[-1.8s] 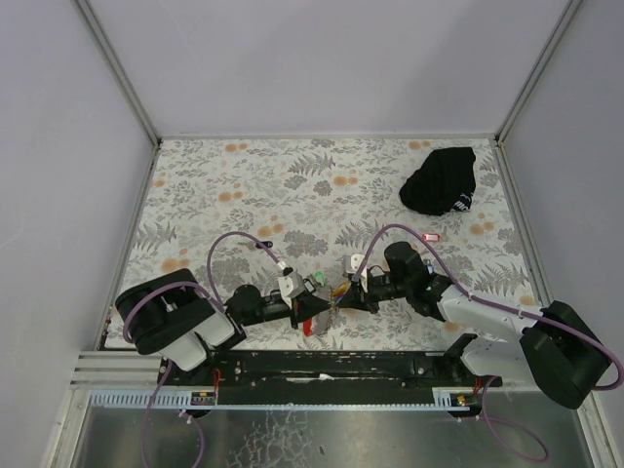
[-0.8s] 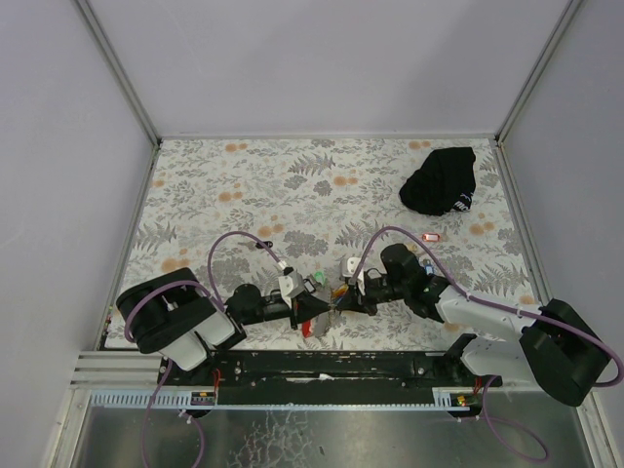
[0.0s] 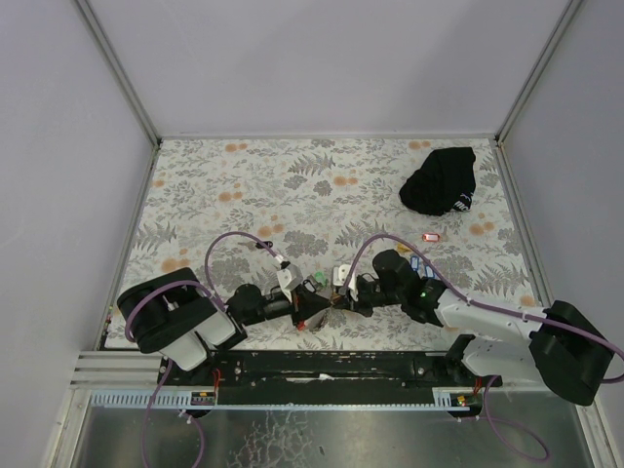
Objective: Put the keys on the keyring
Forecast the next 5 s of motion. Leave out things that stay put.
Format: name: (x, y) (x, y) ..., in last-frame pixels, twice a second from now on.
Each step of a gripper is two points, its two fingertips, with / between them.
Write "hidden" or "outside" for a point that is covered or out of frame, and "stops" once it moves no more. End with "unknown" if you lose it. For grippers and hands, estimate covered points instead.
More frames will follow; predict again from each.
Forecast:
robot's left gripper: (330, 300)/(330, 300) (328, 292)/(328, 292) (324, 284)/(325, 285) (320, 278)/(325, 284) (324, 278)/(326, 285) (330, 289)/(331, 295) (336, 292)/(336, 293) (335, 289)/(335, 289) (332, 281)/(332, 281) (328, 275)/(328, 275) (326, 272)/(327, 273)
robot's right gripper: (334, 306)/(334, 306) (331, 303)/(331, 303) (331, 296)/(331, 296) (337, 293)/(337, 293) (339, 292)/(339, 292) (339, 292)/(339, 292) (339, 294)/(339, 294) (340, 293)/(340, 293) (339, 290)/(339, 290) (335, 287)/(335, 287) (336, 282)/(336, 282)

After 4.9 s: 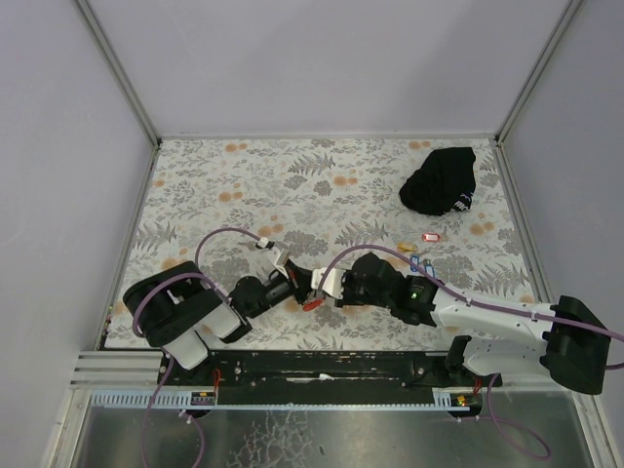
robot's left gripper: (327, 273)/(327, 273) (310, 263)/(314, 268) (319, 266)/(322, 274) (328, 279)/(330, 287) (333, 285)/(334, 289) (333, 285)/(333, 285) (330, 278)/(330, 278) (327, 274)/(327, 274) (325, 269)/(327, 271) (313, 268)/(318, 273) (315, 291)/(321, 296)
robot's right gripper: (335, 283)/(335, 283) (336, 279)/(336, 279) (336, 284)/(336, 284) (336, 286)/(336, 286) (336, 289)/(336, 289) (337, 288)/(337, 288) (337, 287)/(337, 287) (332, 286)/(332, 286) (335, 281)/(335, 281) (340, 295)/(340, 295) (340, 307)/(340, 307)

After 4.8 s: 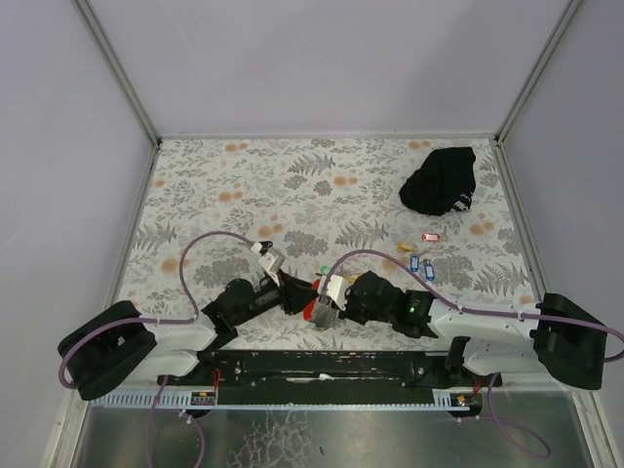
robot's left gripper: (314, 285)/(320, 291) (322, 295)/(329, 299) (318, 296)/(324, 298) (311, 286)/(319, 290) (310, 298)/(317, 301) (306, 303)/(313, 306) (307, 303)/(314, 306) (307, 304)/(314, 306) (308, 303)/(315, 305) (306, 303)/(314, 306) (295, 286)/(311, 292)
robot's right gripper: (339, 305)/(339, 305) (349, 302)/(351, 299) (349, 294)/(357, 285) (338, 308)/(343, 301) (331, 308)/(334, 304) (325, 308)/(328, 303) (317, 308)/(321, 303) (321, 309)/(323, 305) (328, 306)/(330, 304) (336, 297)/(337, 295) (346, 286)/(362, 273)

